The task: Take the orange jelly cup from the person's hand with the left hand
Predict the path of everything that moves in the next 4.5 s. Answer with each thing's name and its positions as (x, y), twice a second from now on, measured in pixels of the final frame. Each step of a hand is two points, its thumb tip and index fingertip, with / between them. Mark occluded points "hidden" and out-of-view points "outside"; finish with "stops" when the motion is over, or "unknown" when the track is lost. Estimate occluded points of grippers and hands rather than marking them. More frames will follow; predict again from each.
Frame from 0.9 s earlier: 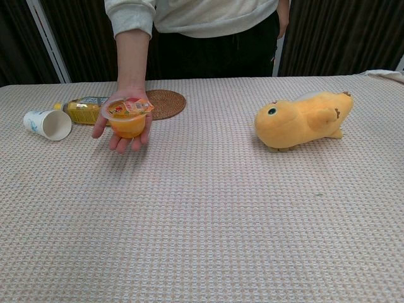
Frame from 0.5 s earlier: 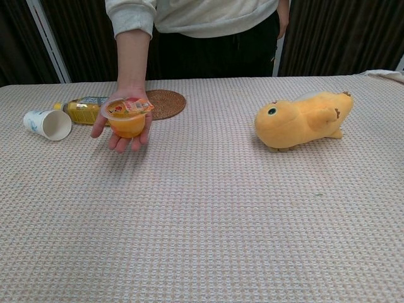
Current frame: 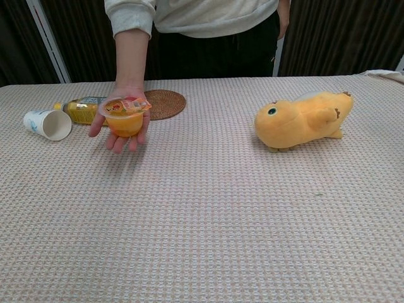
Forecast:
orange jelly cup: (124, 116) (125, 117) (125, 116) (125, 115) (124, 115) (129, 116) (137, 94) (84, 97) (56, 149) (62, 172)
robot hand: outside (24, 120)/(63, 52) (61, 128)/(104, 70) (105, 141)/(150, 96) (125, 137)/(161, 92) (133, 128)/(148, 111) (142, 107)/(157, 88) (84, 114)/(107, 90) (57, 166)/(76, 143) (54, 186)/(90, 151)
human hand on the left: (91, 136)/(109, 149) (92, 136)/(109, 149) (93, 135)/(110, 149) (93, 133)/(109, 147) (90, 134)/(108, 146) (96, 136)/(117, 147) (98, 134)/(121, 146) (98, 128)/(122, 141) (98, 126)/(122, 139) (96, 126)/(119, 139)

